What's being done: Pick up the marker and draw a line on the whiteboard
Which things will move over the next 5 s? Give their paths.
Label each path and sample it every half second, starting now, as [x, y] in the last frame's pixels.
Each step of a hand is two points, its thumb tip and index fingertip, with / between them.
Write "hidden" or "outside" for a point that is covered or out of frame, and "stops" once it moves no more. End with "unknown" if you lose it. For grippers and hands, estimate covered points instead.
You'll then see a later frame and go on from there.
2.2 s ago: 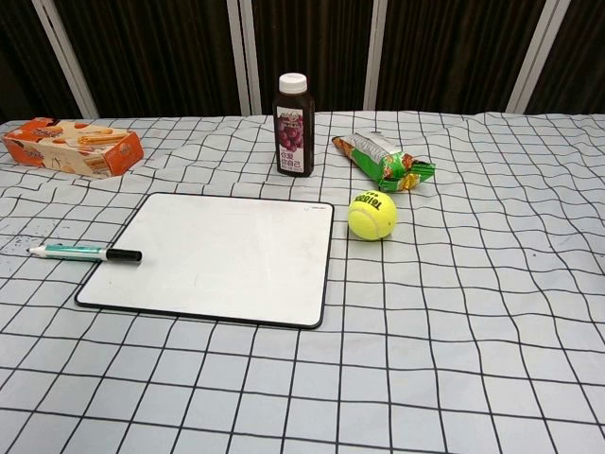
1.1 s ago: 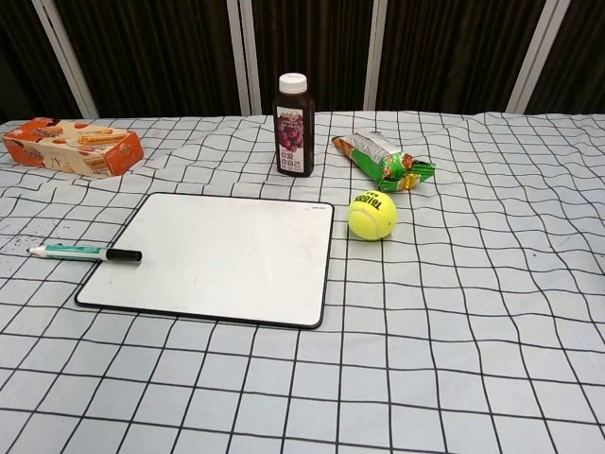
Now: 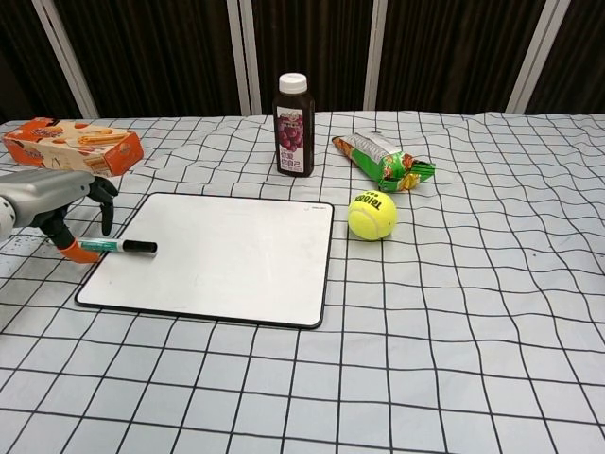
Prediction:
green and white marker with black cap: [101, 245] [109, 246] [123, 240] [136, 216] [189, 171] [262, 159] [299, 174] [311, 188] [316, 201] [312, 185] [304, 170]
black-framed whiteboard: [217, 258] [226, 258] [239, 258] stops
robot hand with orange thumb: [97, 257]/[106, 234] [112, 254]/[120, 233] [128, 251]/[135, 232] [143, 224]/[144, 206] [194, 178]/[191, 159] [267, 166]/[261, 148] [304, 181]/[298, 164] [316, 195]/[310, 178] [320, 210]/[315, 192] [317, 195]/[311, 176] [310, 179]/[304, 160]

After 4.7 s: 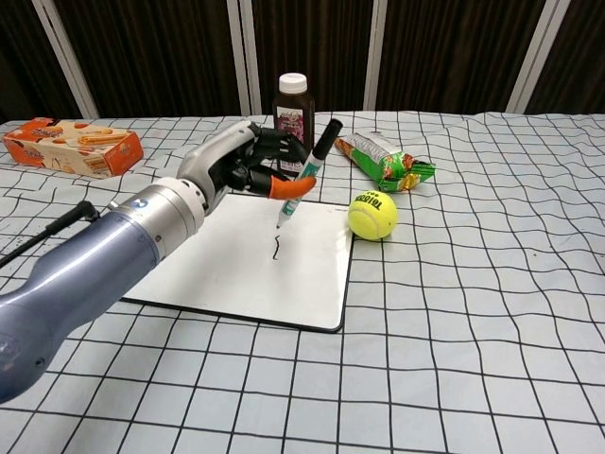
green and white marker with black cap: [308, 171] [302, 169] [317, 183] [322, 188] [323, 192] [318, 192] [302, 197] [257, 174] [204, 140] [129, 191] [116, 227]
robot hand with orange thumb: [315, 181]/[307, 162] [306, 178]/[302, 159] [321, 192]/[317, 174] [327, 196]/[322, 178] [328, 201]/[323, 183] [322, 200]/[318, 183] [308, 204]/[304, 187] [261, 182]/[257, 164] [207, 150]/[205, 130] [125, 195]/[131, 169] [71, 204]/[87, 146]

